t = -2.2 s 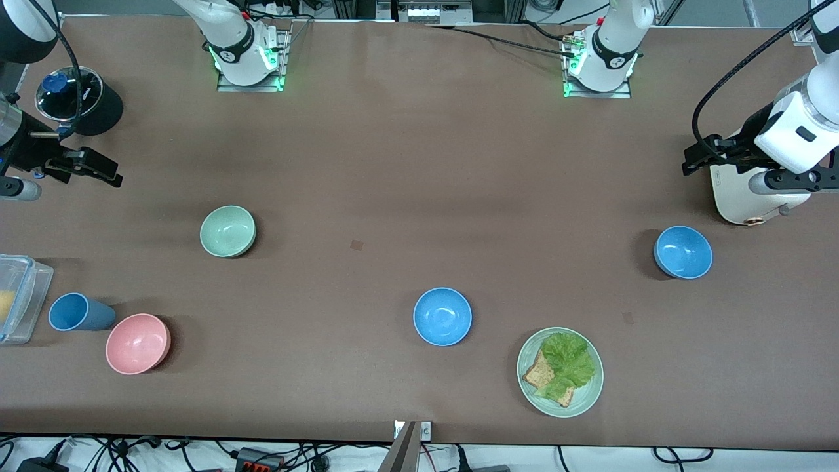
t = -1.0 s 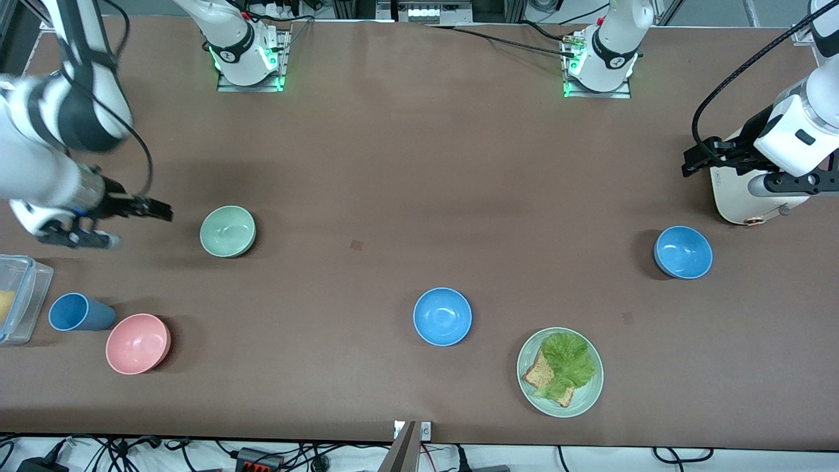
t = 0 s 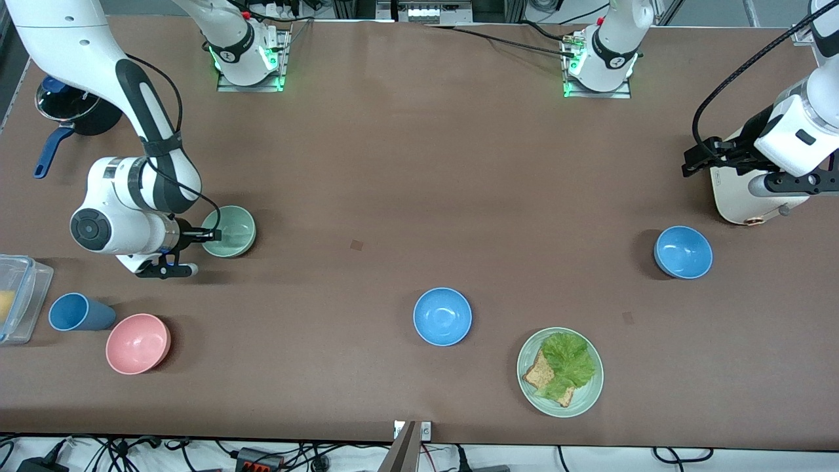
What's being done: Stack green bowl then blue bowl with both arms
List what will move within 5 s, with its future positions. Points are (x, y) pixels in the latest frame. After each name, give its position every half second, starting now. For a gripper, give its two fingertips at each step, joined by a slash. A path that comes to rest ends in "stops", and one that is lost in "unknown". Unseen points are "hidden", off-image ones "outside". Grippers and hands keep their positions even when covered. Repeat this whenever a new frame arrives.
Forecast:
green bowl: (228, 231) (242, 233) (315, 226) (394, 205) (410, 202) stops
robot's left gripper: (685, 173)/(735, 171) (684, 173)/(734, 172) (684, 174)/(733, 173) (681, 178)/(730, 176) (703, 198)/(746, 195) (706, 230)/(747, 228) (701, 232)/(737, 233) (693, 244)/(729, 246) (696, 251)/(724, 255) (703, 254)/(710, 255) (702, 255)/(704, 256)
robot's right gripper: (194, 236)/(218, 236) (210, 237)/(212, 237) (293, 234)/(294, 233) (366, 210)/(368, 209) (387, 205)/(389, 205) (382, 216)/(400, 213) (283, 218)/(326, 218) (191, 235)/(235, 243) (94, 239)/(141, 245) (56, 220)/(106, 223) (60, 203)/(110, 206)

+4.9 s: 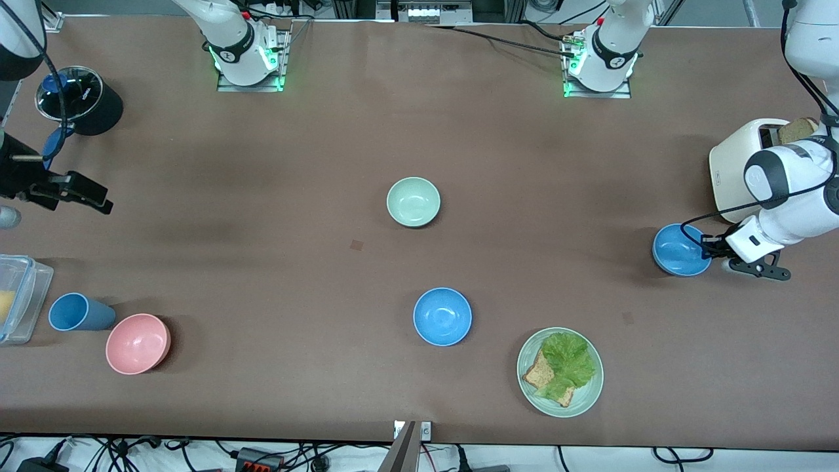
blue bowl: (682, 249) (665, 232) (593, 214) (522, 208) (467, 208) (443, 207) (430, 206) (417, 203) (406, 196) stops
robot's left gripper: (705, 256)/(706, 257) (687, 244)/(688, 244) (632, 218)/(634, 219) (540, 213)/(542, 213) (489, 211)/(491, 211) (457, 205)/(458, 205) (448, 200)/(450, 199) (439, 194)/(440, 193) (427, 188)/(429, 187) (430, 191)/(431, 190) (428, 195)/(435, 192)
robot's right gripper: (58, 206)/(108, 209) (72, 185)/(120, 188) (68, 181)/(117, 183) stops

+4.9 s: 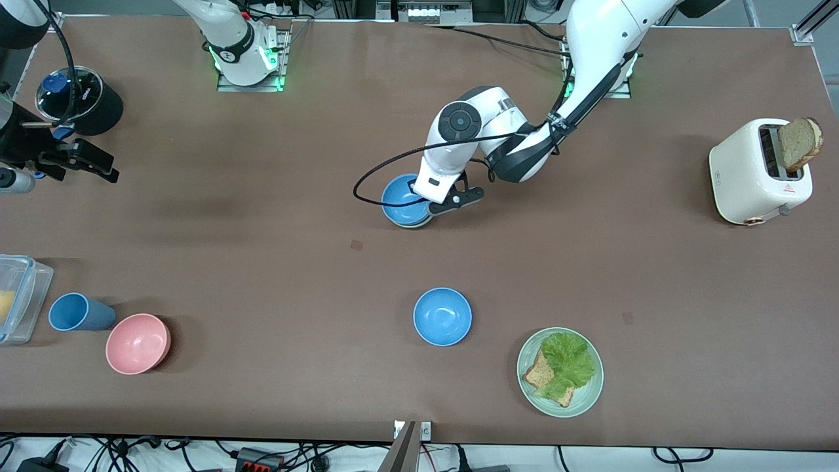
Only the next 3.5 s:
robot's left gripper: (428, 192)/(434, 190) (436, 202)/(447, 197) (473, 225)/(489, 220) (513, 236)/(549, 233) (547, 234)/(592, 236) (631, 211)/(679, 214) (651, 180)/(701, 182) (666, 176)/(716, 176)

